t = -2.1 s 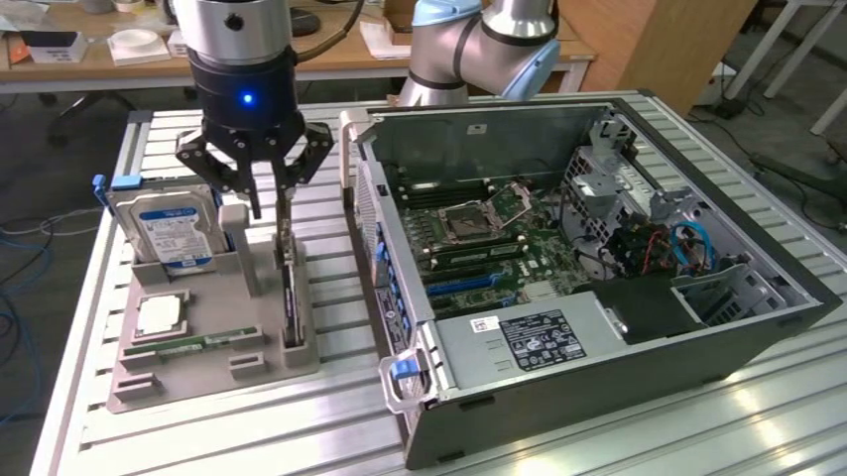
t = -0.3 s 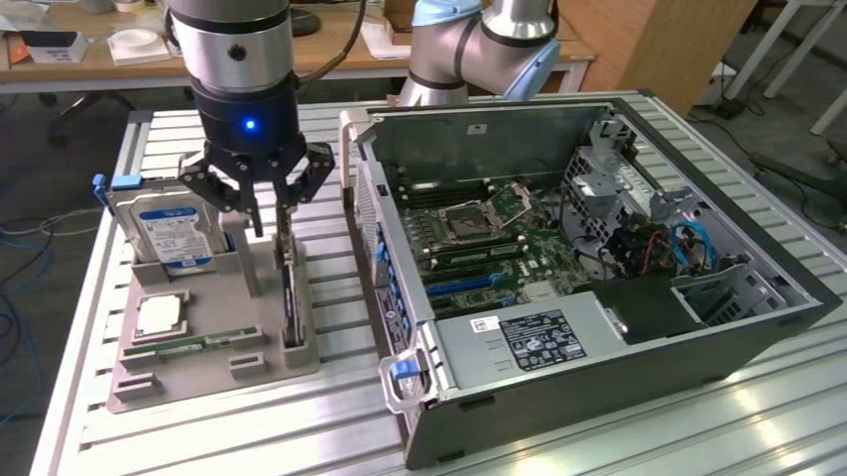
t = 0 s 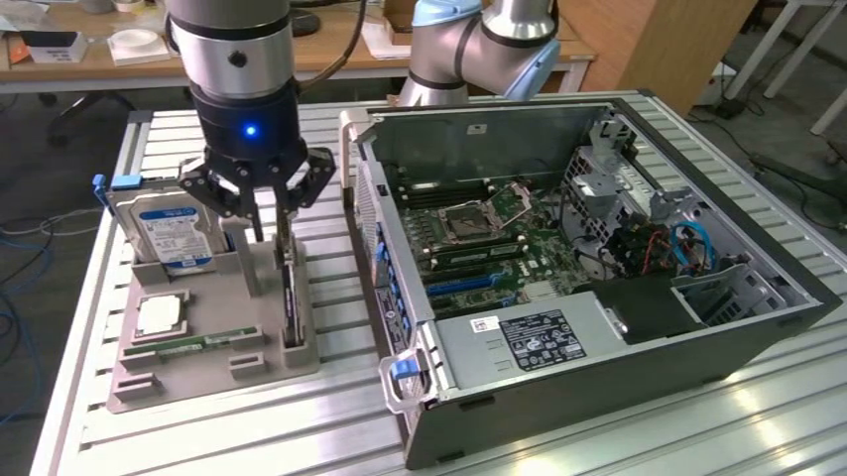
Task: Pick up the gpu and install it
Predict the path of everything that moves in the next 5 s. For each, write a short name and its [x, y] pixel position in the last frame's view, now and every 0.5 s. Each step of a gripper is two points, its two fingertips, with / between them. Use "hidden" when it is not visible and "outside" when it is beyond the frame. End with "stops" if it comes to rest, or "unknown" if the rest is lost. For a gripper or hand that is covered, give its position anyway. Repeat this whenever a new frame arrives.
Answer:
black two-finger gripper: [259, 241]/[287, 237] [260, 248]/[289, 244] [261, 253]/[290, 249] [264, 256]/[292, 252] [266, 259]/[294, 255] [267, 262]/[295, 258] [266, 264]/[296, 260] [265, 265]/[298, 262] [265, 268]/[298, 264] stops

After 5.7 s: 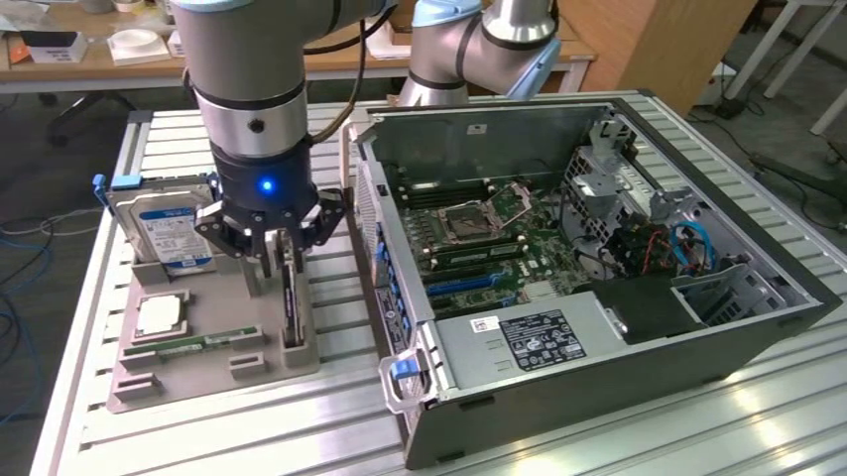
black two-finger gripper: [267, 276]/[299, 272] [268, 279]/[300, 275] [269, 282]/[301, 277] [269, 285]/[301, 280] [270, 288]/[302, 284] [270, 290]/[302, 286] [271, 292]/[303, 288] [273, 294]/[305, 289] stops

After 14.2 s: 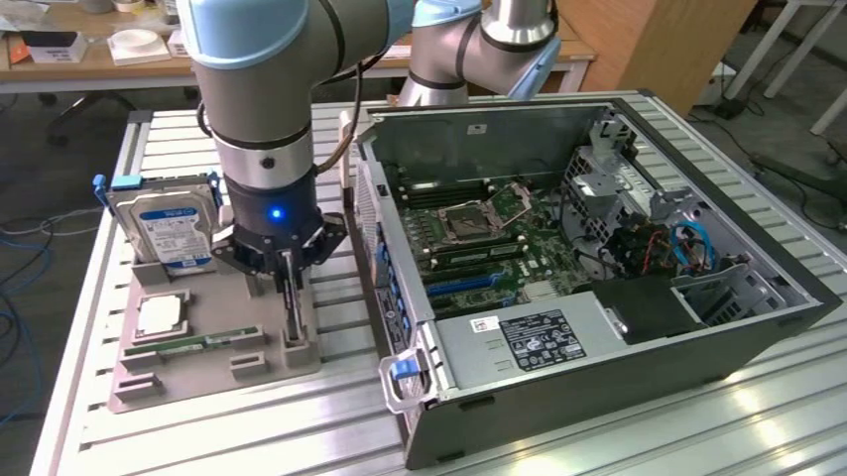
graphics card: [290, 292] [290, 290] [289, 289] [288, 287] [288, 285] [288, 283] [288, 281] [287, 279] [287, 277] stops
black two-finger gripper: [279, 294]/[300, 290] [278, 291]/[300, 287] [278, 289]/[300, 285] [278, 287]/[299, 283] [277, 284]/[299, 281] [277, 282]/[299, 279] [276, 279]/[298, 276] [275, 277]/[298, 274] [275, 274]/[297, 271] stops

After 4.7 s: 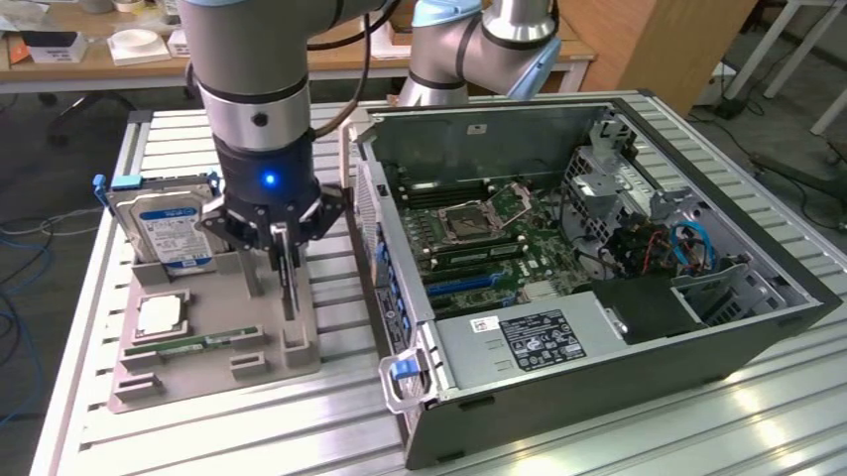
graphics card: [286, 274] [285, 271] [285, 268] [284, 266] [283, 263] [283, 260] [282, 257] [282, 254] [281, 249] [280, 244] [279, 237]
black two-finger gripper: [274, 271]/[296, 267] [273, 268]/[296, 264] [273, 265]/[296, 261] [272, 262]/[296, 258] [272, 259]/[295, 255] [271, 256]/[295, 252] [271, 253]/[294, 249] [270, 250]/[293, 246] [269, 245]/[293, 241] [268, 239]/[292, 235] [266, 233]/[291, 229]

